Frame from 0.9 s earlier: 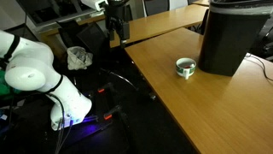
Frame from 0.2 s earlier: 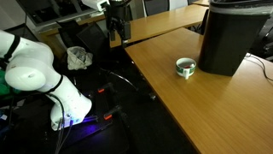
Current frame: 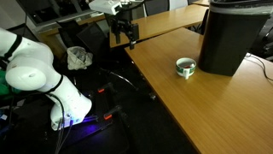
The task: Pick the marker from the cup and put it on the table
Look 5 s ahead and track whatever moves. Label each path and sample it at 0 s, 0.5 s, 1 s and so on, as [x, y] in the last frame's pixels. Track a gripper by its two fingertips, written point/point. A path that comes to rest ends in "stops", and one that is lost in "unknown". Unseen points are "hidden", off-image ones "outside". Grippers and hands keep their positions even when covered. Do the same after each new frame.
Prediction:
red and white marker: [187, 67] [187, 67] [187, 67] [187, 67] [187, 67] [187, 67] [187, 67] [187, 67] [188, 66] [183, 61] [172, 64]
gripper: [132, 49]/[120, 44] [159, 52]/[144, 52] [180, 53]/[164, 55] [180, 53]/[165, 55] [183, 56]/[169, 60] [187, 59]/[179, 62] [189, 60]/[181, 64] [190, 64]/[185, 67] [190, 65]/[189, 66] [191, 58]/[189, 59] [174, 63]/[172, 64]

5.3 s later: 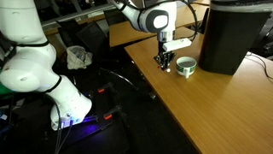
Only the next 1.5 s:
red and white marker: [164, 69] [163, 73] [163, 77] [163, 80]
gripper: [166, 69]/[164, 70] [163, 77]/[161, 78] [168, 75]/[161, 78] [169, 61]/[158, 66]

